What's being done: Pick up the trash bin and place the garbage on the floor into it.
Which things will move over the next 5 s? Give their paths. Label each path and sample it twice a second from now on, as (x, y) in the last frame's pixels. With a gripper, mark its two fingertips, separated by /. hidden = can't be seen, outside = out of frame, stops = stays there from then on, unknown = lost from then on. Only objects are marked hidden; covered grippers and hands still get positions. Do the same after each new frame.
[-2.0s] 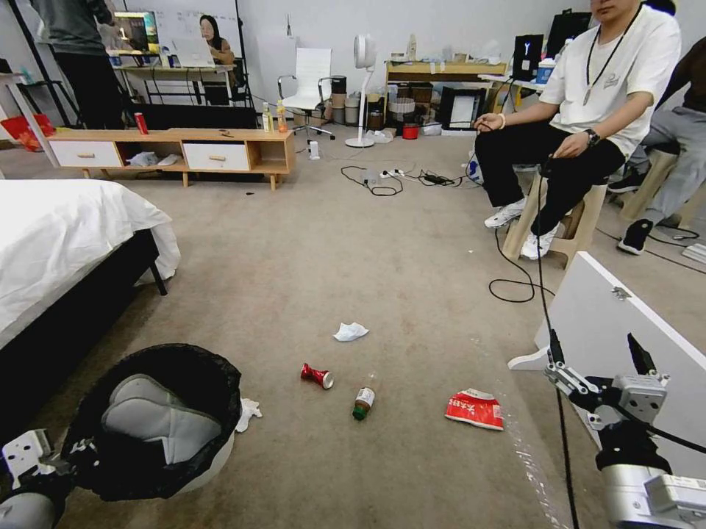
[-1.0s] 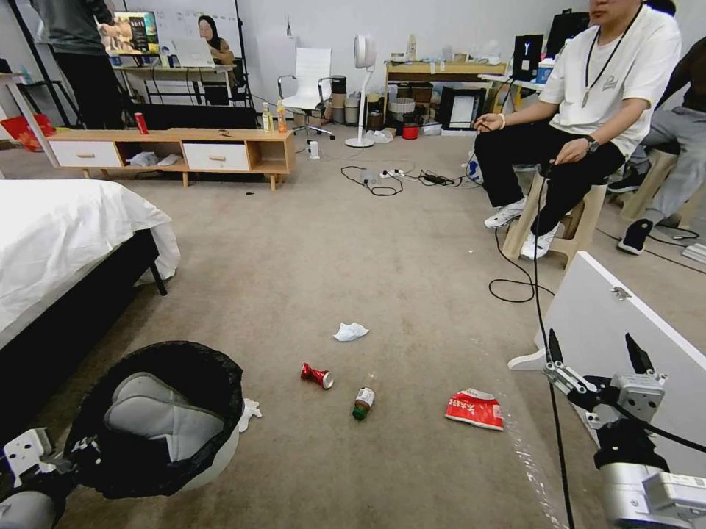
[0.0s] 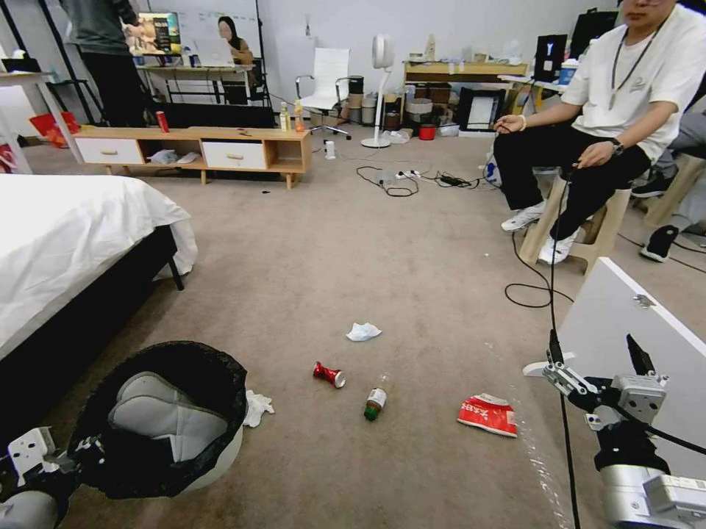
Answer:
trash bin with black liner: (160, 420) (161, 420) (163, 421) (167, 422) (169, 424) (171, 425) (172, 425) (172, 425) (174, 426) (178, 428) (180, 429)
crumpled white tissue: (256, 409) (279, 401) (314, 393) (336, 391) (342, 391) (344, 391) (345, 402) (347, 420) (347, 431) stops
brown paper bag: hidden (236, 410) (271, 399) (295, 395) (300, 394) (302, 393) (302, 405) (301, 424) (300, 435) stops
robot's left gripper: (100, 434)/(101, 433) (100, 434)/(102, 434) (102, 435)/(104, 435) (107, 437)/(108, 436) (110, 438)/(111, 437) (110, 439)/(111, 438) (110, 439)/(111, 438) (110, 439)/(112, 438) (111, 440)/(113, 439) (117, 441)/(118, 440) (121, 441)/(122, 441)
robot's right gripper: (629, 343)/(553, 336) (628, 342)/(552, 336) (628, 342)/(552, 335) (629, 342)/(553, 335) (629, 342)/(553, 335) (625, 342)/(550, 336) (626, 342)/(550, 338) (624, 340)/(549, 336) (623, 340)/(548, 337) (604, 338)/(534, 335) (601, 336)/(531, 334)

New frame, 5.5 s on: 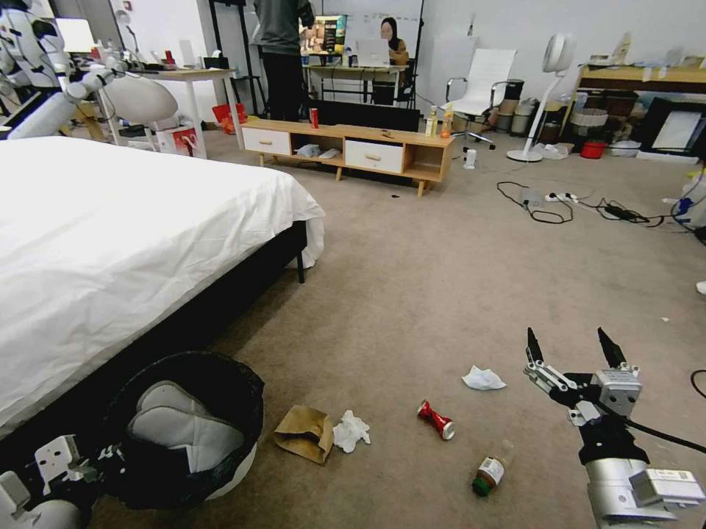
trash bin with black liner: (182, 430) (182, 431) (183, 432) (183, 432) (184, 432) (184, 432) (184, 432) (186, 432) (193, 434) (204, 436) (201, 437)
crumpled white tissue: (351, 431) (367, 431) (368, 431) (377, 432) (379, 432) (379, 432) (382, 438) stops
brown paper bag: (304, 434) (321, 431) (323, 431) (331, 431) (333, 431) (333, 431) (335, 437) stops
robot's left gripper: (120, 442)/(121, 441) (119, 444)/(121, 443) (121, 444)/(122, 444) (121, 444)/(122, 443) (121, 444)/(123, 443) (122, 444)/(123, 443) (122, 444)/(124, 443) (122, 444)/(124, 443) (130, 445)/(131, 444) (142, 444)/(143, 444) (138, 447)/(139, 446)
robot's right gripper: (601, 336)/(531, 334) (601, 336)/(531, 334) (601, 336)/(531, 334) (600, 337)/(531, 334) (600, 337)/(531, 334) (601, 338)/(532, 336) (600, 339)/(531, 337) (599, 337)/(529, 336) (583, 337)/(519, 333) (511, 371)/(465, 360) (468, 427)/(427, 412)

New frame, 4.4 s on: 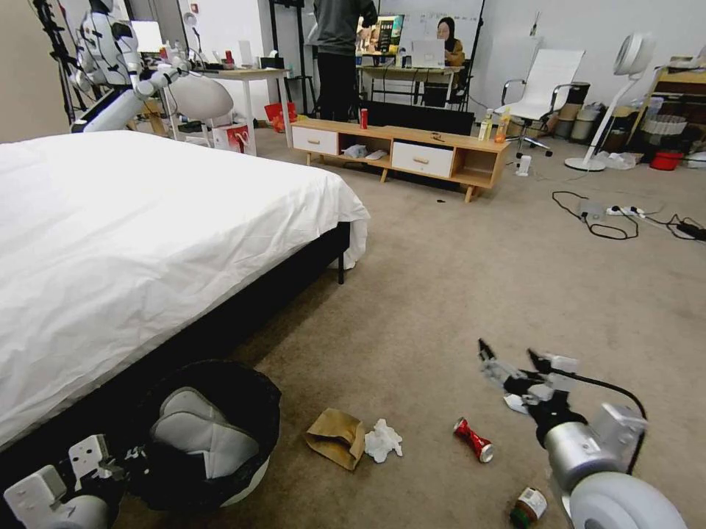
robot's left gripper: (143, 444)/(144, 443) (139, 447)/(140, 446) (137, 450)/(138, 449) (135, 455)/(136, 454) (135, 456)/(137, 455) (136, 456)/(137, 455) (140, 455)/(141, 454) (140, 453)/(141, 452) (141, 451)/(143, 450) (144, 452)/(145, 451) (148, 450)/(149, 449)
robot's right gripper: (527, 357)/(479, 346) (475, 417)/(433, 403) (438, 443)/(399, 428) (426, 440)/(389, 426) (424, 445)/(388, 431) (414, 448)/(379, 435) (415, 448)/(381, 436) (402, 444)/(368, 433) (393, 443)/(360, 433) (394, 438)/(361, 429) (393, 438)/(373, 433)

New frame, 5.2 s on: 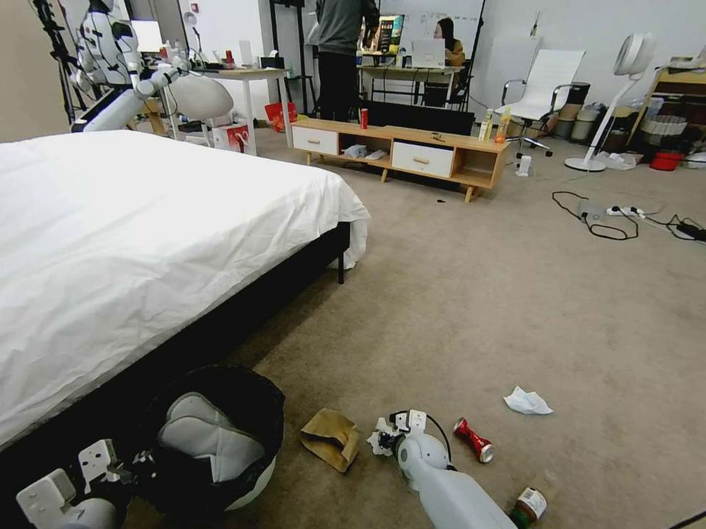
trash bin with black liner: (212, 441) (215, 440) (219, 436) (229, 430) (236, 427) stops
crumpled white tissue: (384, 438) (389, 444) (394, 425) (421, 359) (378, 341) (287, 355) (257, 401) (265, 420) (267, 419) (265, 425) (263, 434)
robot's left gripper: (151, 449)/(152, 448) (155, 448)/(156, 447) (159, 443)/(161, 443) (173, 434)/(174, 433) (180, 431)/(181, 430) (186, 427)/(187, 427) stops
robot's right gripper: (393, 443)/(381, 441) (390, 452)/(390, 452) (397, 422)/(396, 422) (442, 353)/(442, 353) (355, 299)/(355, 299) (278, 346)/(278, 346) (261, 400)/(261, 400) (270, 423)/(270, 424) (284, 414)/(272, 419) (290, 401)/(251, 414) (290, 359)/(242, 369)

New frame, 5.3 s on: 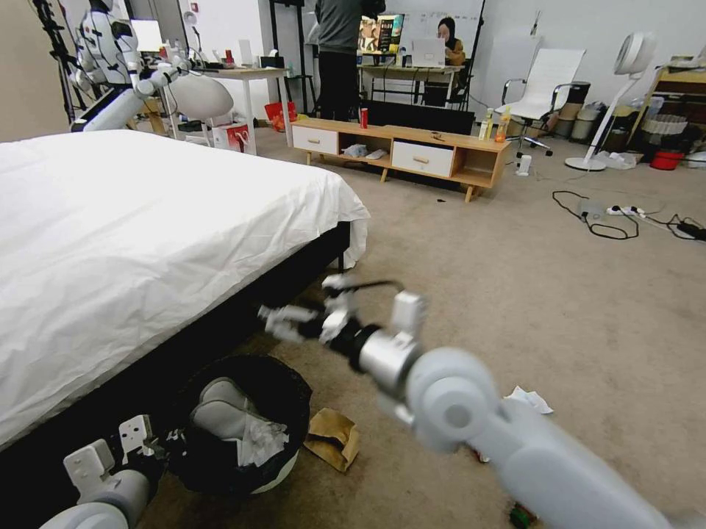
trash bin with black liner: (239, 425) (227, 427) (212, 441) (212, 443) (215, 445) stops
crumpled white tissue: (261, 440) (249, 441) (233, 456) (233, 458) (235, 461) (236, 462) (235, 464) stops
brown paper bag: (331, 440) (331, 440) (331, 440) (331, 440) (331, 440) (333, 440) (337, 440) (340, 440) (351, 440) (369, 441) (373, 441)
robot's left gripper: (183, 427)/(184, 426) (168, 429)/(169, 428) (146, 445)/(147, 444) (146, 446)/(147, 445) (149, 448)/(150, 447) (149, 449)/(151, 448) (149, 451)/(150, 450) stops
robot's right gripper: (306, 294)/(259, 297) (488, 207)/(438, 205) (565, 255)/(496, 259) (562, 315)/(492, 320) (559, 333)/(491, 334) (558, 328)/(491, 329) (556, 325)/(490, 326) (555, 324)/(489, 325) (554, 324)/(488, 325) (553, 324)/(488, 325) (546, 321)/(482, 324)

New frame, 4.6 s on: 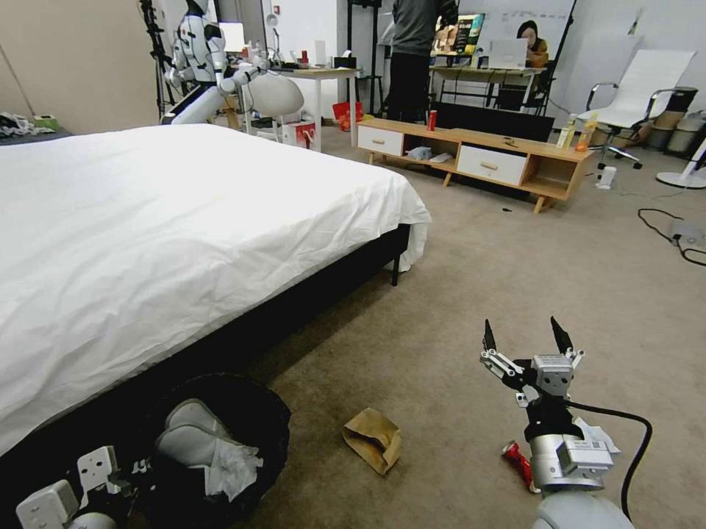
robot's left gripper: (147, 455)/(148, 454) (147, 455)/(149, 455) (159, 448)/(160, 447) (161, 450)/(162, 450) (154, 454)/(156, 453) stops
robot's right gripper: (553, 324)/(488, 325) (537, 319)/(476, 325) (487, 345)/(440, 348) (425, 395)/(386, 400) (382, 415)/(347, 425) (384, 416)/(350, 426) (407, 412)/(373, 422) (398, 418)/(364, 428) (412, 425)/(379, 434) (399, 427)/(366, 437) (391, 434)/(369, 442)

